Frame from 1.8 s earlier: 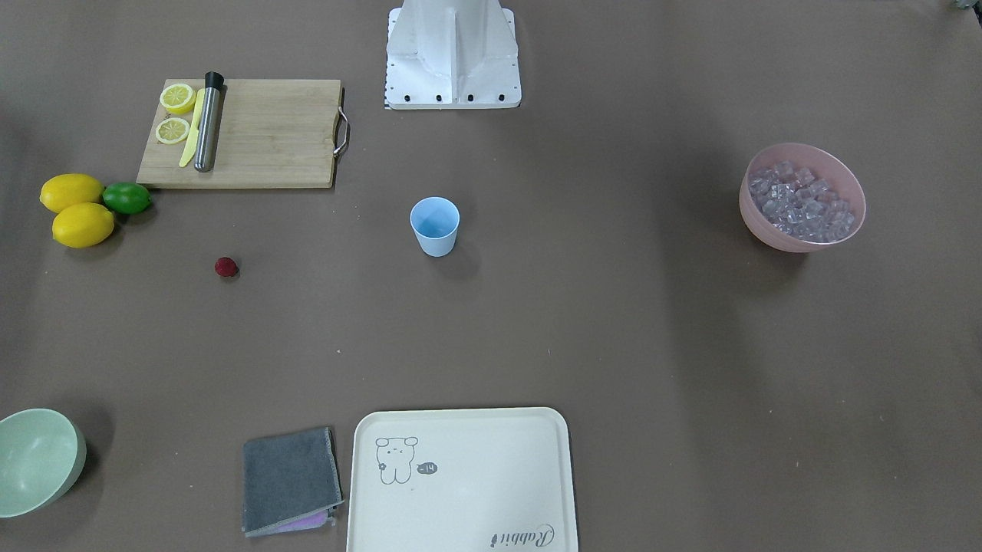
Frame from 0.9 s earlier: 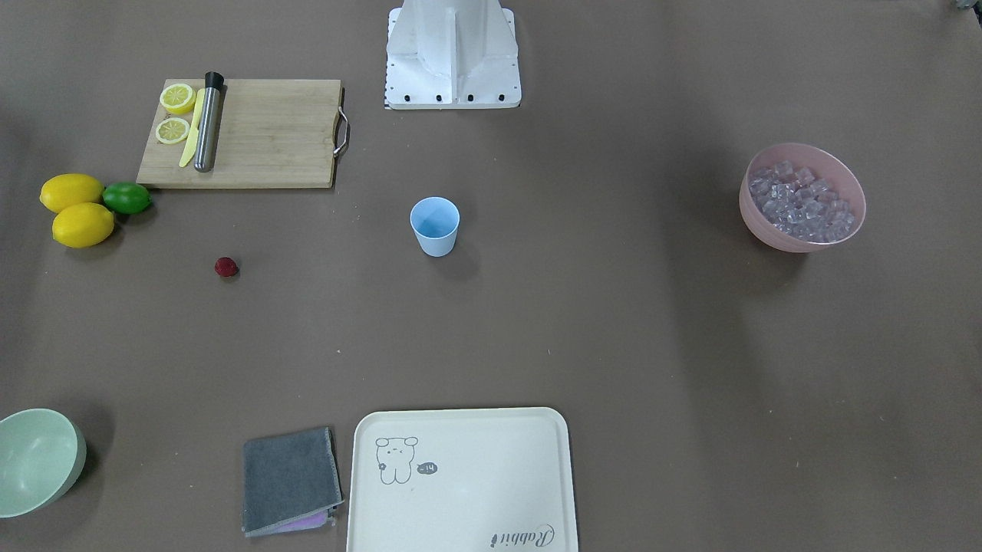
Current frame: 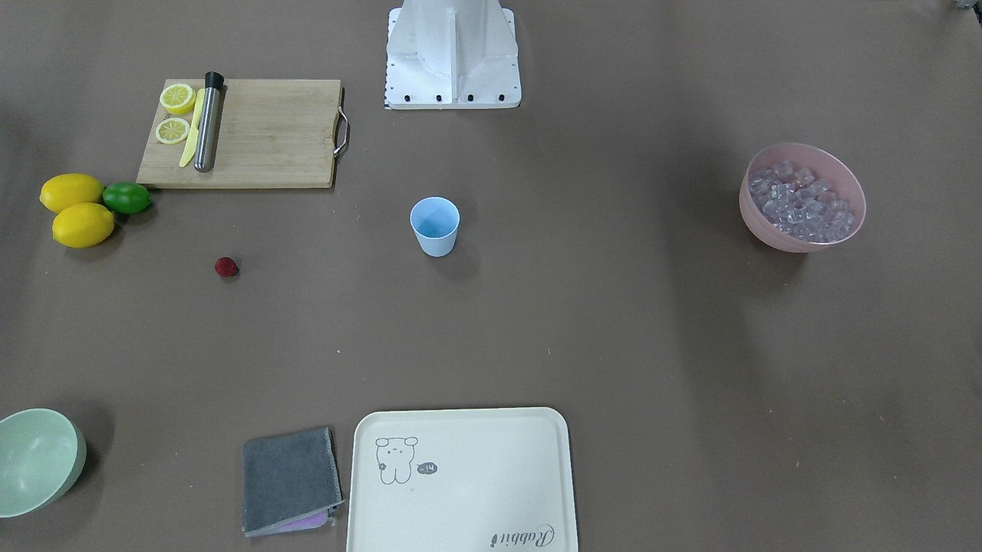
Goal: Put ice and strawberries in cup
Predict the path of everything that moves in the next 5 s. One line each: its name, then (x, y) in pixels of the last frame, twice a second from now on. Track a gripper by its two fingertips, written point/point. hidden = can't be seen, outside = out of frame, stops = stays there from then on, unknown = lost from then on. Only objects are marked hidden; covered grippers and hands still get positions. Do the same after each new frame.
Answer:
robot's left gripper: outside outside outside outside/(978, 214) (939, 230)/(877, 203) (863, 224)/(813, 193) (859, 199)/(816, 168) (845, 198)/(811, 172) (841, 202)/(814, 180) stops

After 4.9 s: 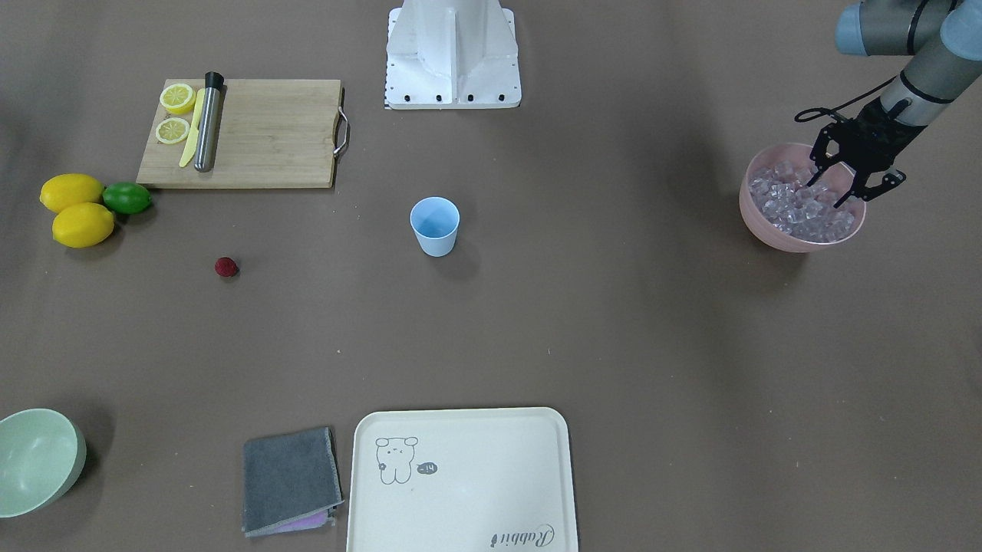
clear ice cube: (816, 192) (816, 192) (816, 192) (811, 192) (794, 191) (776, 190) (733, 189) (635, 187) (555, 187) (474, 187) (449, 195)
robot's left gripper: (836, 205)/(811, 185) (833, 204)/(813, 187) (832, 201)/(810, 183) (829, 200)/(809, 183) (819, 189)/(810, 181) (801, 183)/(791, 174) (741, 199)/(730, 191) (621, 189)/(610, 184) (523, 170)/(510, 166) (466, 184)/(452, 181) (456, 206)/(443, 204)

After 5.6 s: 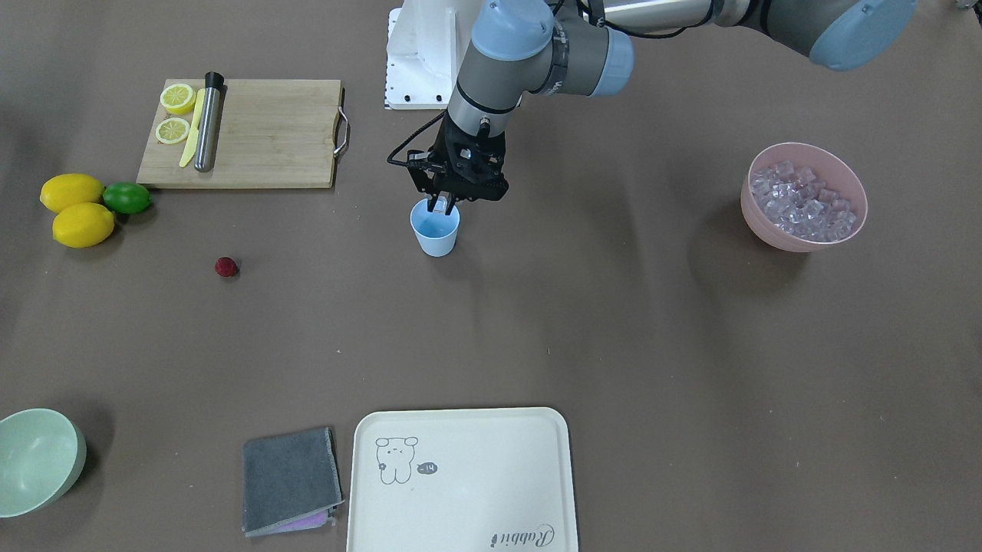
clear ice cube: (439, 207) (438, 220) (437, 232) stops
robot's left gripper: (446, 211)/(433, 209) (461, 212)/(423, 205) (546, 212)/(492, 199) (648, 223)/(592, 209) (734, 236)/(676, 219) (832, 232)/(771, 215) (867, 209)/(812, 197) (867, 208)/(821, 204) (844, 213)/(800, 210) (832, 210)/(794, 207) (828, 209)/(795, 207)

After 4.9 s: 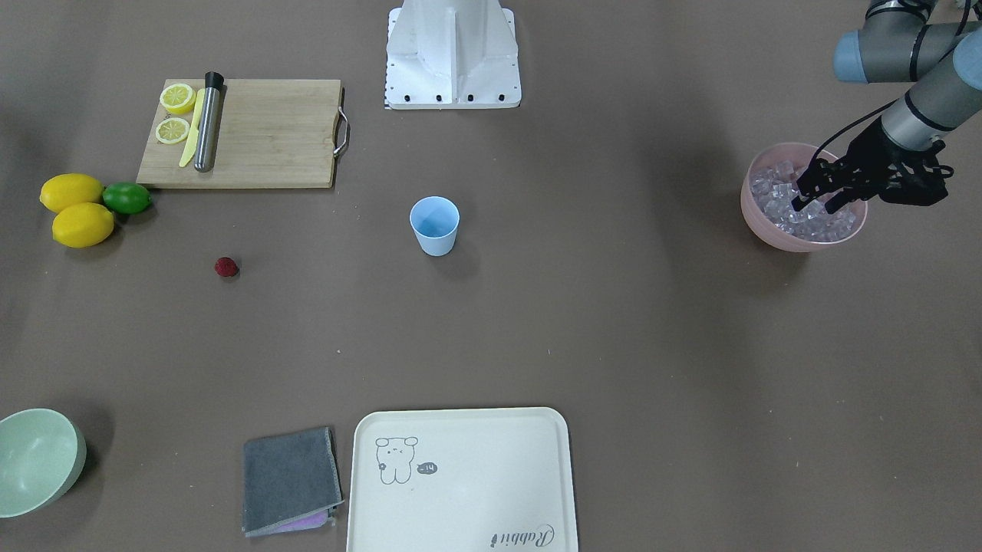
clear ice cube: (810, 210) (810, 210) (810, 210) (799, 210) (759, 208) (718, 206) (629, 200) (502, 190) (446, 192) (424, 199) (424, 210)
robot's left gripper: (828, 210)/(795, 207) (828, 205)/(798, 202) (819, 205)/(796, 204) (810, 207)/(797, 205) (798, 198)/(788, 196) (744, 196)/(734, 194) (613, 209)/(602, 207) (485, 184)/(472, 182) (429, 187)/(416, 185) (423, 197)/(410, 194) (447, 215)/(434, 212)

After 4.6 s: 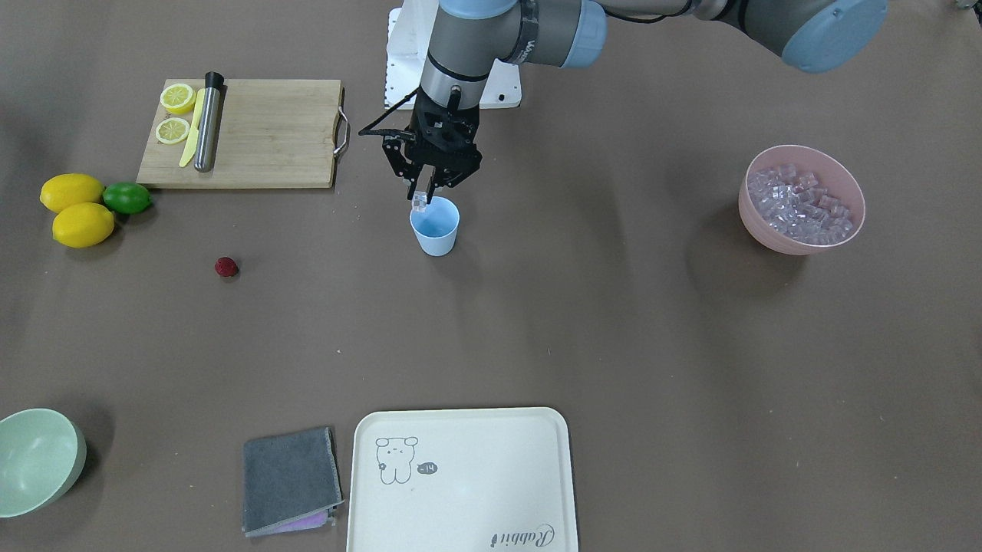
clear ice cube: (419, 201) (426, 213) (433, 225) stops
robot's left gripper: (426, 201)/(413, 198) (448, 215)/(435, 213) (455, 213)/(424, 207) (493, 216)/(436, 206) (597, 244)/(539, 232) (708, 247)/(650, 230) (806, 231)/(749, 215) (862, 192)/(814, 187) (862, 196)/(824, 196) (825, 198)/(788, 198) (812, 192)/(777, 192)

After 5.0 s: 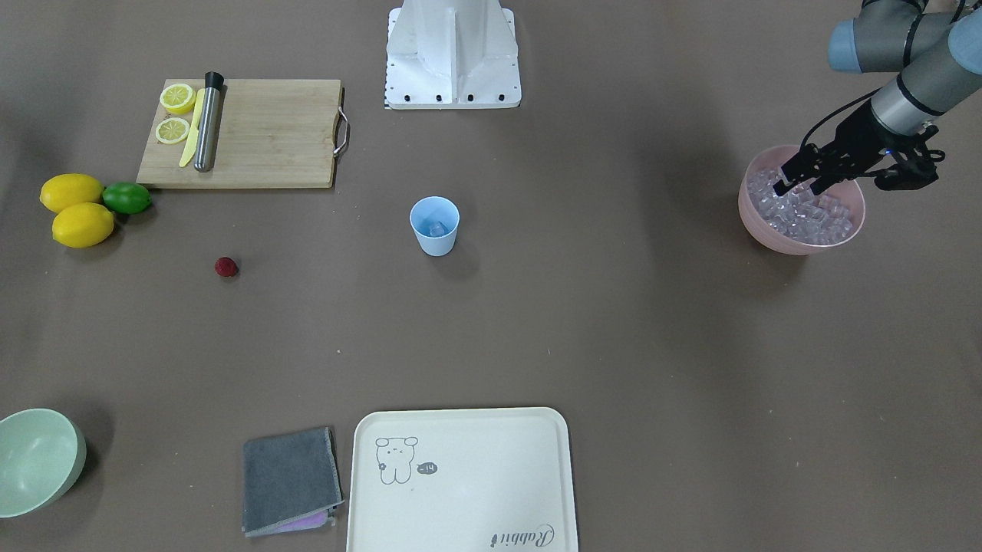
clear ice cube: (787, 196) (787, 196) (787, 196) (787, 196) (787, 196) (787, 196) (782, 192) (706, 197) (630, 202) (560, 203) (492, 204)
robot's left gripper: (812, 191)/(777, 192) (805, 191)/(774, 191) (801, 191)/(772, 192) (796, 190)/(768, 191) (792, 190)/(773, 190) (791, 189)/(776, 190) (785, 185)/(774, 185) (763, 183)/(752, 184) (650, 198)/(637, 200) (528, 184)/(512, 186) (468, 193)/(452, 195)

